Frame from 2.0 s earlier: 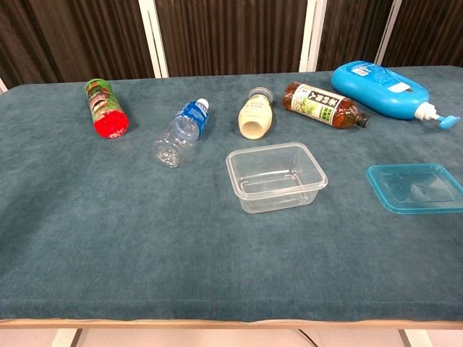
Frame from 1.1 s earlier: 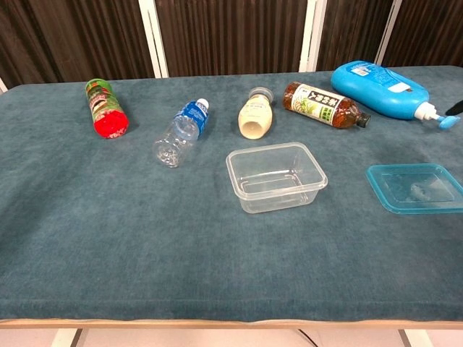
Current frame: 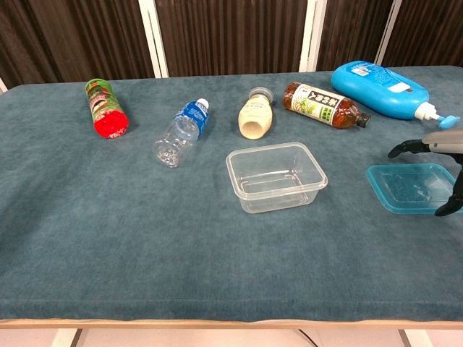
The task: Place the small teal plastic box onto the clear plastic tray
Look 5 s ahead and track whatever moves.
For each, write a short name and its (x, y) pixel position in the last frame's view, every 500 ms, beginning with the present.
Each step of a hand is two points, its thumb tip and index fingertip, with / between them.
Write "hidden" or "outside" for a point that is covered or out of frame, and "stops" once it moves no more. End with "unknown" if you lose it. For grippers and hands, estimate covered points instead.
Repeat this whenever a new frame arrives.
teal translucent plastic lid: (419, 189) (418, 188) (418, 187) (420, 180) (411, 155) (378, 121) (308, 150) (288, 159) (284, 160) (278, 163) (277, 166)
five-fingered robot hand: (435, 214)/(389, 156) (431, 216)/(389, 163) (430, 215)/(389, 162) (431, 208)/(392, 154) (424, 183)/(385, 126) (389, 153)/(352, 91) (320, 182)/(282, 119) (300, 191)/(263, 130) (295, 191)/(260, 131) (287, 193)/(255, 133) (286, 197)/(253, 137)

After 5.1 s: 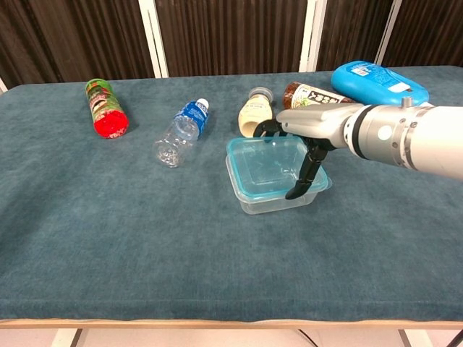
five-fingered robot hand: (286, 197)/(253, 137) (285, 200)/(253, 141) (285, 201)/(254, 142) (287, 202)/(256, 143) (291, 202)/(259, 142) (292, 200)/(259, 140) (298, 192)/(260, 130) (294, 200)/(245, 129) (284, 214)/(236, 142) (282, 219)/(235, 148) (283, 221)/(236, 151)

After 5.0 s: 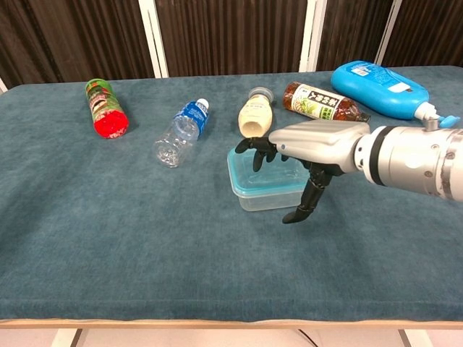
five-fingered robot hand: (283, 221)/(236, 151) (283, 222)/(236, 152) (283, 223)/(236, 153) (292, 218)/(239, 143) (292, 234)/(237, 161) (292, 234)/(238, 163) (292, 235)/(238, 164) (293, 237)/(239, 167) (303, 219)/(250, 146) (318, 190)/(268, 114) outside

